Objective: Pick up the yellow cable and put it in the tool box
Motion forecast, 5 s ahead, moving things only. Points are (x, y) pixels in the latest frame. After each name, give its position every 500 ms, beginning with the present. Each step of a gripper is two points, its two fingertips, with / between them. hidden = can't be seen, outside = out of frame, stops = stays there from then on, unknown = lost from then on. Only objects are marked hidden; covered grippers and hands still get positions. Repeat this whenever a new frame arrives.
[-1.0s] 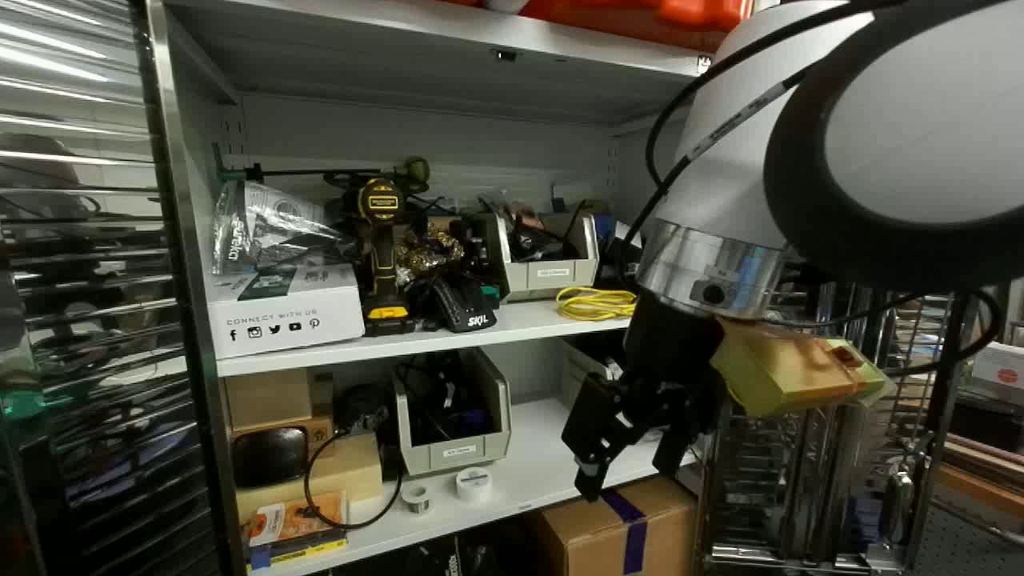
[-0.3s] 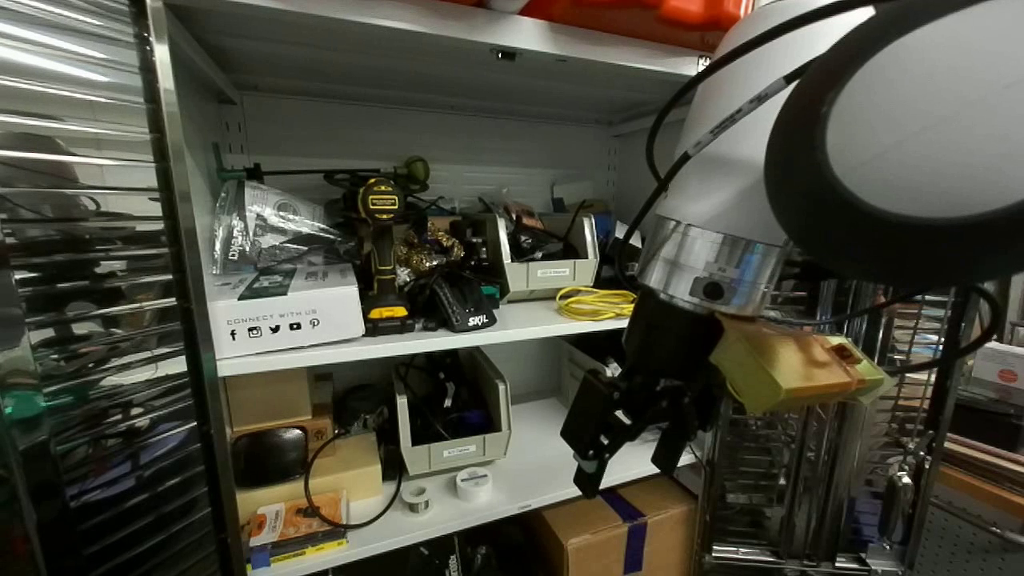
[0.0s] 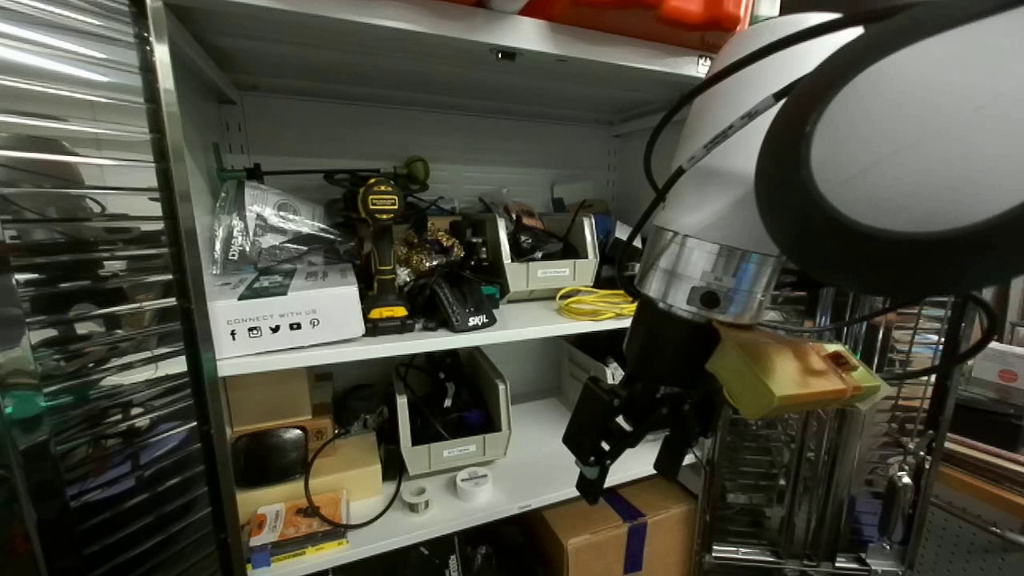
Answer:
yellow coiled cable: (597, 302) (597, 302) (597, 302) (597, 302) (597, 302) (597, 302) (597, 302) (597, 302) (592, 302) (577, 305) (557, 311)
gripper: (657, 473)/(586, 494) (646, 428)/(579, 424) (661, 365)/(601, 343) (668, 327)/(614, 303) (637, 324)/(589, 304) (627, 311)/(581, 292) (650, 320)/(602, 302) (639, 317)/(594, 298) (626, 328)/(589, 314) (611, 320)/(601, 317) (598, 320)/(594, 319)

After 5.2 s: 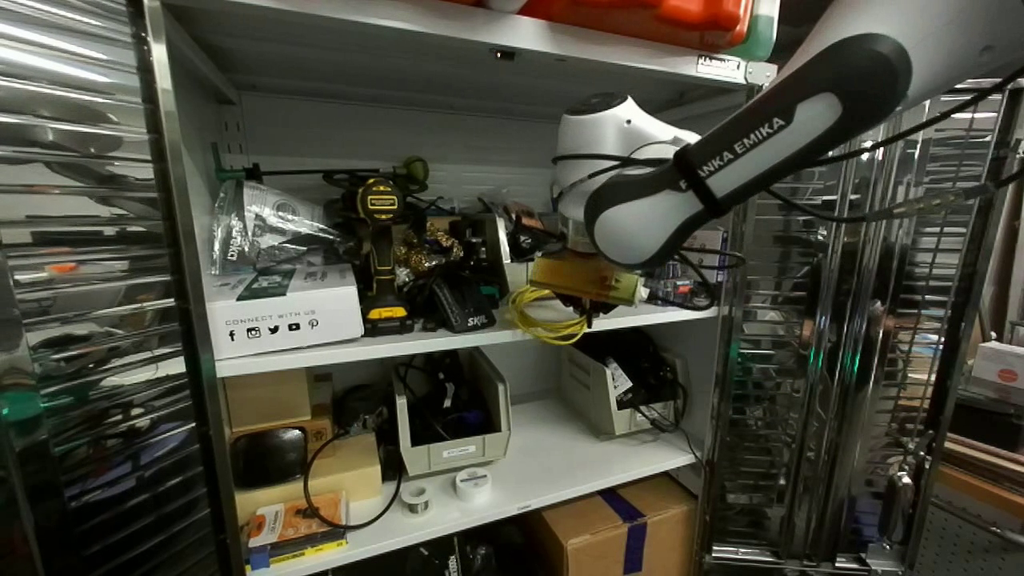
yellow coiled cable: (549, 314) (549, 304) (569, 235) (553, 200) (543, 208) (534, 215) (526, 222) (526, 226) stops
gripper: (588, 324)/(583, 323) (591, 306)/(587, 305) (619, 233)/(615, 232) (597, 201)/(594, 199) (578, 200)/(575, 198) (557, 224)/(553, 222) (544, 241)/(519, 228) (544, 232)/(506, 214) (544, 186)/(504, 167) (536, 226)/(492, 209) (536, 259)/(479, 240)

